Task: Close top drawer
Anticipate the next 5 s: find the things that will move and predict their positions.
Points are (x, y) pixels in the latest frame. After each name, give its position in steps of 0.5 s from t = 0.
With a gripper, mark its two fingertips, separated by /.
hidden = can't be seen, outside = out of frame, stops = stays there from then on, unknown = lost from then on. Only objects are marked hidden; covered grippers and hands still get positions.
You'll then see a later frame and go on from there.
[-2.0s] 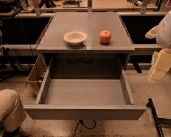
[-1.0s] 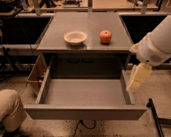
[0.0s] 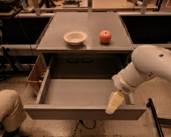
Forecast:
gray top drawer: (85, 88) (85, 88) (85, 88) (85, 88) (85, 87) (85, 84) (85, 82) stops
robot gripper with yellow fingers: (109, 112)/(112, 78) (108, 114)/(112, 80) (105, 115)/(110, 83) (102, 115)/(107, 85) (100, 110)/(104, 89) (98, 105)/(101, 88) (96, 98)/(99, 79) (90, 82)/(92, 71) (89, 78)/(90, 70) (90, 81)/(92, 67) (92, 88)/(95, 64)

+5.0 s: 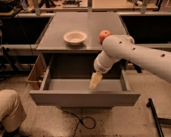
gray top drawer: (85, 81) (85, 81) (85, 81) (85, 80) (85, 78) (85, 76) (85, 73) stops
robot gripper with yellow fingers: (92, 88)/(95, 64) (91, 93)/(95, 67) (90, 97)/(94, 70) (89, 96)/(92, 75) (89, 93)/(90, 80) (89, 87)/(90, 77) (90, 81)/(90, 75) (90, 80)/(90, 74) (91, 79)/(92, 74) (96, 83)/(98, 69) (98, 85)/(101, 69)

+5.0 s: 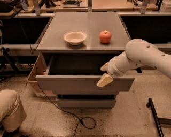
gray top drawer: (85, 73) (85, 73) (85, 73) (85, 73) (85, 73) (85, 72) (85, 71) (85, 68) (85, 67) stops
robot gripper with yellow fingers: (98, 85)/(101, 69) (99, 82)/(99, 79) (99, 85)/(99, 83) (98, 83)/(98, 82) (98, 82)/(98, 81) (94, 81)/(95, 80) (90, 78)/(91, 77) (86, 72)/(86, 71) (82, 69)/(82, 68) (79, 68)/(79, 67) (80, 69)/(81, 68)

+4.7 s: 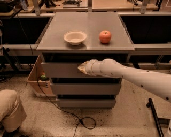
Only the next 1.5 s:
robot gripper with yellow fingers: (78, 68)/(79, 67) (81, 69)/(82, 68) (87, 70)/(88, 69) (104, 73)/(104, 72)

